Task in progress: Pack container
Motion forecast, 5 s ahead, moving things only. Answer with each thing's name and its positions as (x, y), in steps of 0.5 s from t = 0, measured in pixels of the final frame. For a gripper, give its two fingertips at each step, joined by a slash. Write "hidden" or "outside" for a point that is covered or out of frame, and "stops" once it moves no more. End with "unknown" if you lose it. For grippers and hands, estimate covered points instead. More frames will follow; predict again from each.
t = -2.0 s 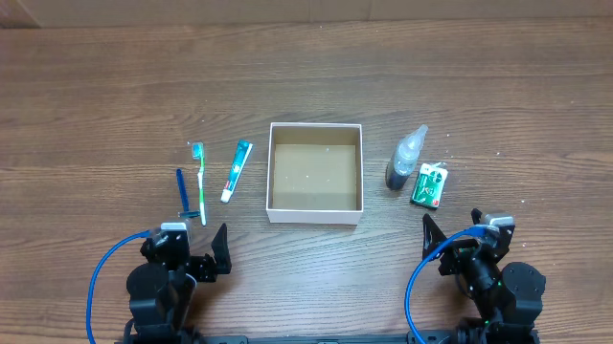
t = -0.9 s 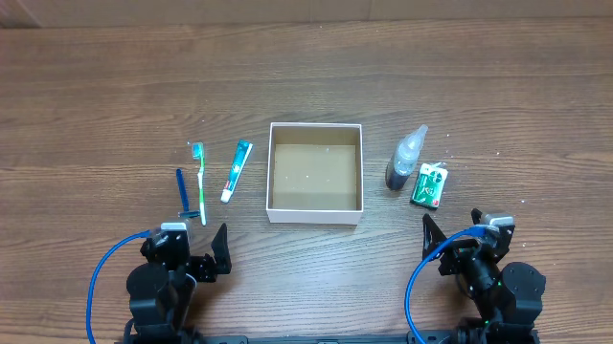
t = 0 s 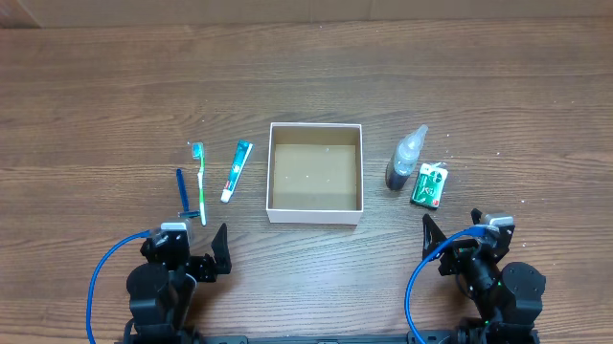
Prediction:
clear bottle with dark liquid: (406, 159) (406, 159) (406, 159) (406, 159) (387, 159) (362, 159) (342, 159) stops
green soap packet: (429, 185) (429, 185) (429, 185) (429, 185) (429, 185) (429, 185) (429, 185) (429, 185) (429, 185) (429, 179) (427, 163)
right gripper: (425, 214)/(475, 209) (436, 193)/(489, 185) (421, 172)/(463, 171) (399, 151)/(428, 158) (376, 148)/(402, 155) (353, 149)/(378, 154) (343, 152)/(368, 156) (384, 159)/(415, 168) (416, 169)/(451, 180) (413, 173)/(444, 182) (415, 158)/(444, 167)

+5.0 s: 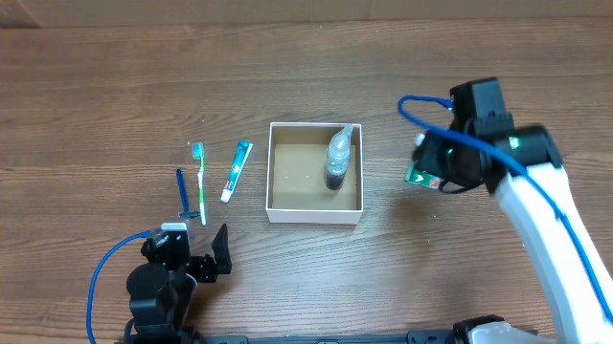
green soap packet: (427, 163) (311, 172) stops
blue razor: (184, 194) (184, 194) (184, 194) (184, 194) (184, 194) (184, 194) (179, 189) (207, 157) (291, 150) (289, 159) (287, 168)
left gripper: (172, 225)/(224, 224) (172, 225)/(224, 224) (172, 225)/(224, 224) (162, 215)/(215, 212) (139, 183)/(191, 178) (163, 189)/(189, 186) (172, 184)/(181, 181) (201, 149)/(210, 147) (281, 143)/(290, 144) (248, 153)/(256, 153) (214, 163)/(222, 161)
right gripper: (415, 158)/(444, 167) (299, 178)/(328, 171) (295, 179)/(328, 173) (409, 153)/(445, 169) (449, 136)/(484, 158) stops

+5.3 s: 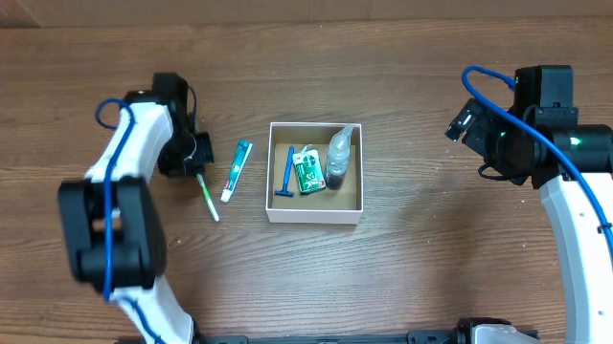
green and white toothbrush: (202, 183) (254, 177) (284, 173) stops
teal toothpaste tube: (237, 170) (237, 170) (237, 170) (237, 170) (247, 139) (260, 123) (284, 166) (293, 183) stops
left gripper: (194, 169)/(202, 166) (247, 163)/(256, 161) (226, 151)/(257, 152) (228, 167)/(245, 172) (239, 140)/(254, 143) (247, 121)/(264, 126) (247, 141)/(284, 152) (147, 216)/(214, 223) (89, 251)/(166, 250) (155, 214)/(213, 212) (163, 236)/(213, 232)

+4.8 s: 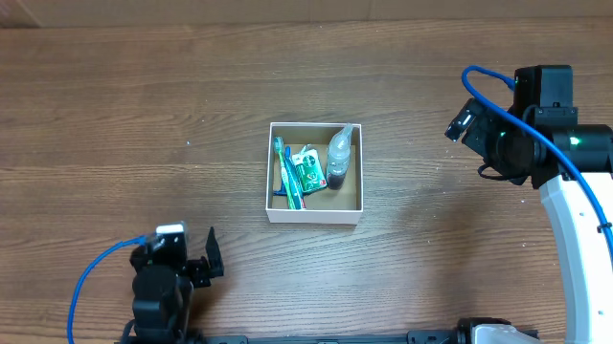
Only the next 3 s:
right gripper: (449, 136)/(484, 158) (449, 136)/(484, 158) (450, 139)/(485, 161) (465, 176)/(506, 194) (444, 202)/(488, 215) stops

